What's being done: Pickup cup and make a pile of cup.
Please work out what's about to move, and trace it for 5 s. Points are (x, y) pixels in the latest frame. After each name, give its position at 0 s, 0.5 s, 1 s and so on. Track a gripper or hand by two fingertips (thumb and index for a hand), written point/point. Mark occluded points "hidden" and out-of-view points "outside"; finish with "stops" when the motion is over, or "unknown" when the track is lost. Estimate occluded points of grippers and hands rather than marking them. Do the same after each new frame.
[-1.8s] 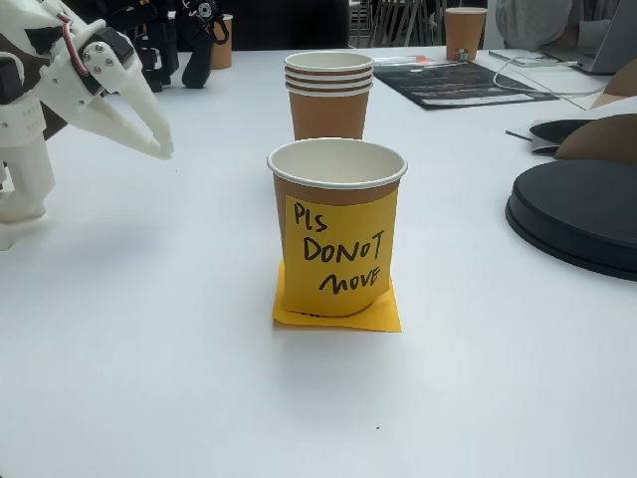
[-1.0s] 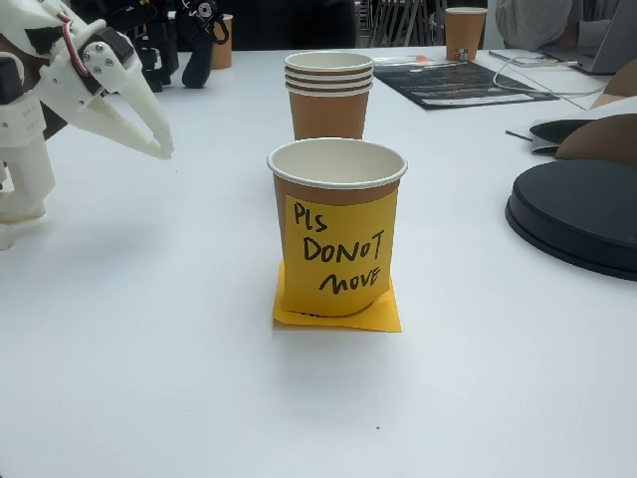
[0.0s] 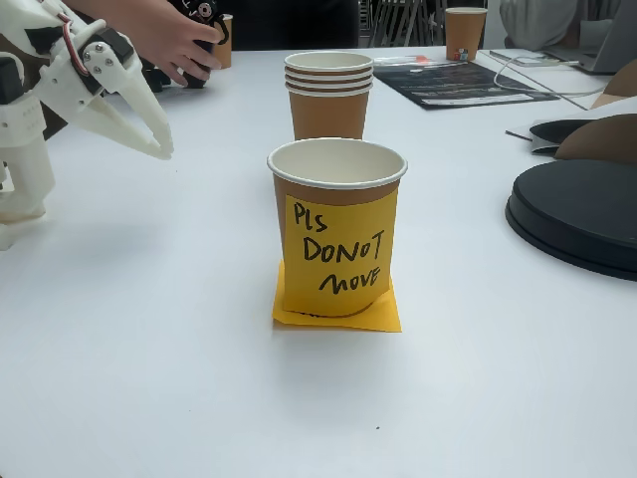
white robot gripper: (167, 157)/(170, 151) (174, 137)/(177, 131) (182, 118)/(185, 112) (206, 78)/(210, 72) (260, 21)/(275, 4) (264, 44)/(311, 0) (254, 70)/(306, 39) (245, 96)/(301, 78) (238, 122)/(299, 116) (244, 143)/(305, 141) (257, 166)/(320, 162)
operator's hand: (204, 24)/(221, 38) (210, 15)/(226, 25) (216, 6)/(231, 12) (224, 0)/(238, 0) outside outside outside outside outside outside outside

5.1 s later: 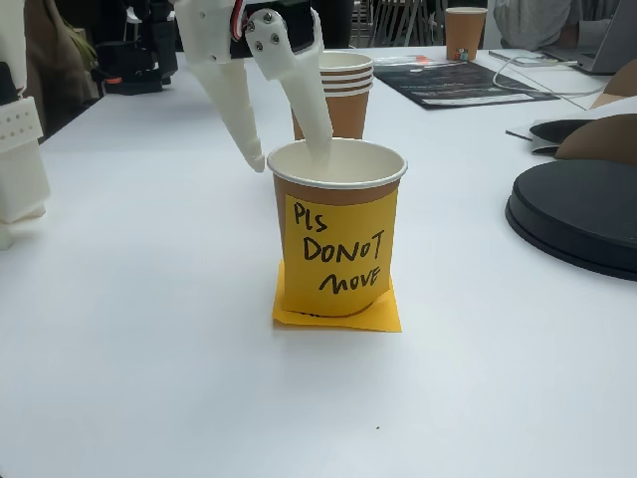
brown paper cup with yellow note: (336, 227) (336, 227) (336, 227) (340, 228) (342, 209) (342, 155) (341, 68) (335, 3) (328, 0) hidden hidden
white robot gripper: (260, 170)/(323, 166) (272, 194)/(336, 188) (274, 217)/(328, 214) (282, 226)/(306, 224) (286, 212)/(297, 209) (285, 162)/(297, 159) (285, 81)/(294, 75) (285, 15)/(294, 8) outside outside outside
operator's hand: outside (245, 5)/(255, 22) (249, 16)/(259, 34) (252, 21)/(263, 39) (247, 11)/(258, 23) (241, 0)/(252, 7) outside outside outside outside outside

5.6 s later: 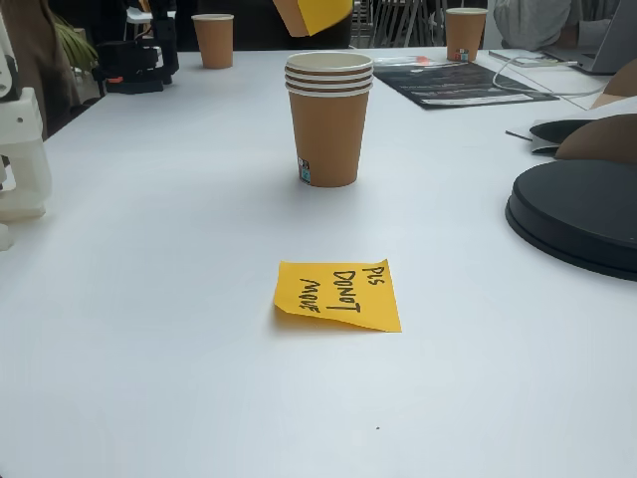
brown paper cup with yellow note: (304, 0) (307, 0) (311, 0) (312, 5) (319, 10) (318, 9) (318, 9) (314, 7) (315, 21) (327, 86) (327, 88)
white robot gripper: outside outside (274, 12)/(282, 7) (275, 20)/(283, 15) (280, 22)/(287, 17) (280, 22)/(287, 17) (279, 22)/(286, 17) (277, 21)/(284, 16) (274, 20)/(288, 12) (269, 23)/(314, 2) (264, 26)/(319, 2)

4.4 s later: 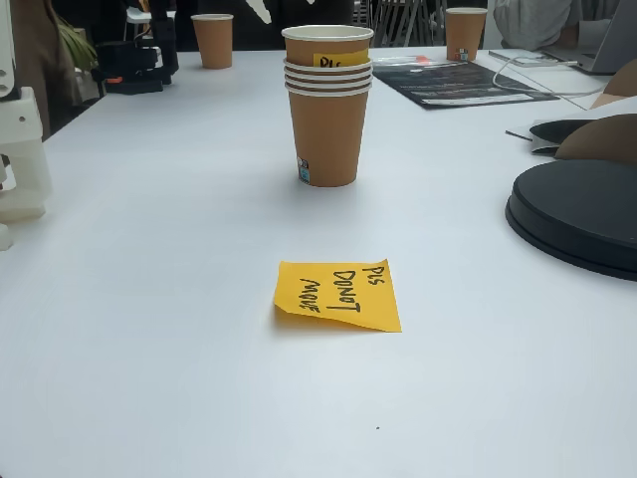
white robot gripper: (269, 22)/(312, 2) (268, 27)/(322, 3) (254, 20)/(309, 0) (255, 11)/(305, 0) (239, 18)/(286, 0) (228, 34)/(274, 0) (211, 58)/(257, 12) (191, 85)/(226, 46) (181, 100)/(187, 89) (174, 125)/(178, 119) (173, 146)/(175, 139)
operator's hand: outside outside outside outside outside outside (217, 0)/(231, 14) (211, 2)/(227, 20) (208, 5)/(225, 22) (206, 7)/(224, 20) (207, 15)/(225, 29)

